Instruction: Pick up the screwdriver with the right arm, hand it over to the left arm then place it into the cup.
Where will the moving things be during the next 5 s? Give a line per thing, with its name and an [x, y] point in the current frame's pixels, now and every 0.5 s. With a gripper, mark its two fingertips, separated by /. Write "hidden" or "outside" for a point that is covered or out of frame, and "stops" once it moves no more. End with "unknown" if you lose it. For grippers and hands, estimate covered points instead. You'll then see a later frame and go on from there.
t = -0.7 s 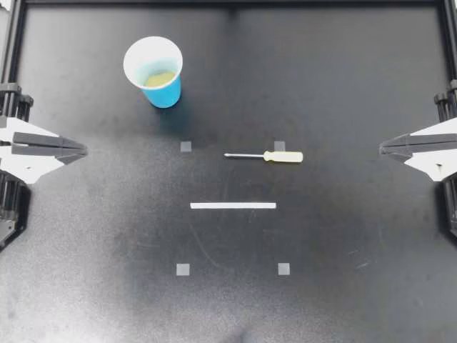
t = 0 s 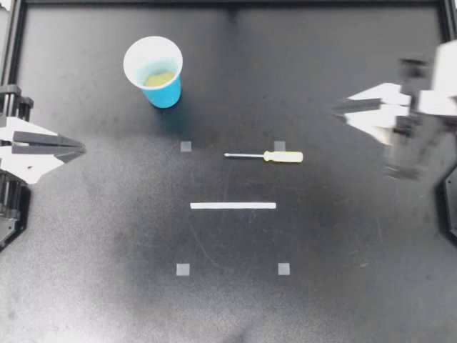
yellow-handled screwdriver: [264, 156] [264, 156] [264, 156] [264, 156] [264, 156] [261, 147] [248, 144] [226, 155] [212, 158] [203, 158] [201, 158]
left gripper: [85, 146]/[85, 151] [86, 148]/[86, 153] [87, 150]/[87, 154] [88, 152]/[88, 156] [89, 152]/[89, 156] [98, 149]/[98, 154] [118, 137]/[119, 155] [156, 124]/[157, 161] [190, 129]/[188, 166] [199, 135]/[198, 164] [204, 143]/[202, 156]
right gripper: [332, 106]/[333, 114] [312, 119]/[312, 133] [291, 131]/[291, 152] [275, 143]/[274, 167] [276, 148]/[275, 168] [271, 141]/[270, 154] [254, 140]/[252, 153] [228, 151]/[226, 166] [213, 154]/[212, 170] [204, 153]/[203, 170] [203, 152]/[202, 169]

